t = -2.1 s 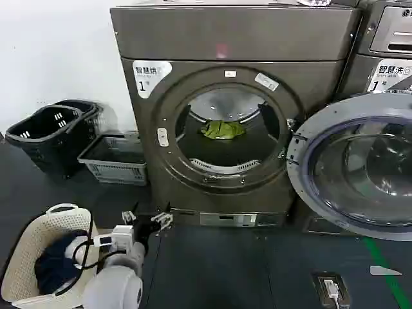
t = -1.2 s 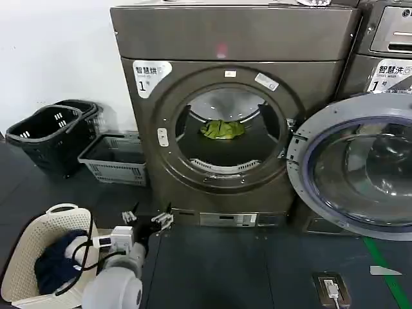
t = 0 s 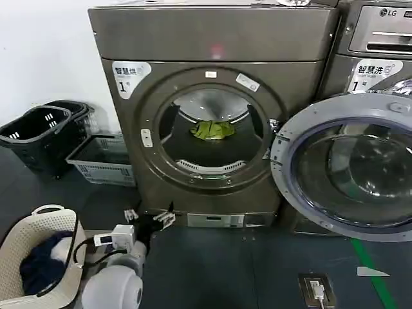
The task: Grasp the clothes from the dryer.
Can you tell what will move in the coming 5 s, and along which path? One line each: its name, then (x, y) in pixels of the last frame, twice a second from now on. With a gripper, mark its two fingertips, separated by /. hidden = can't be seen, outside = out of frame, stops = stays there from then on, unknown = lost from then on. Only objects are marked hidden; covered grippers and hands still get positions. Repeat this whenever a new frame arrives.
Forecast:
green garment: (212, 130) (207, 130) (202, 130) (196, 130) (194, 130) (194, 131) (194, 134) (194, 137) (192, 142) (191, 147) (190, 152)

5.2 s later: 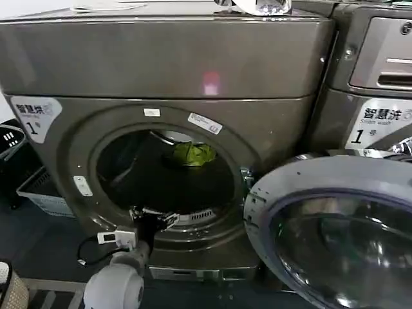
green garment: (190, 154) (189, 160) (187, 166) hidden hidden hidden hidden hidden hidden hidden hidden
black robot gripper: (145, 199)/(176, 201) (145, 199)/(176, 201) (145, 200)/(176, 202) (147, 200)/(178, 203) (149, 201)/(179, 204) (150, 201)/(180, 205) (152, 199)/(182, 203) (160, 188)/(187, 192) (169, 180)/(192, 183) (173, 177)/(193, 180) (174, 179)/(193, 182)

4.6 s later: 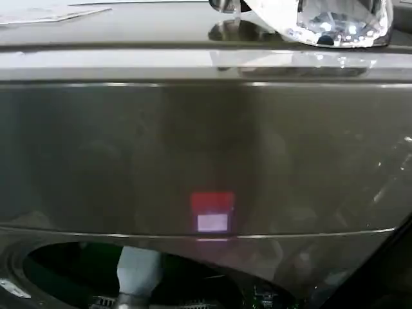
black robot gripper: (173, 177)/(193, 180) (175, 180)/(194, 182) (176, 183)/(194, 185) (177, 185)/(194, 187) (178, 187)/(194, 190) (178, 189)/(194, 191) (179, 190)/(192, 192) (182, 191)/(188, 192) (183, 191)/(186, 191) (184, 186)/(186, 187) (184, 183)/(186, 183)

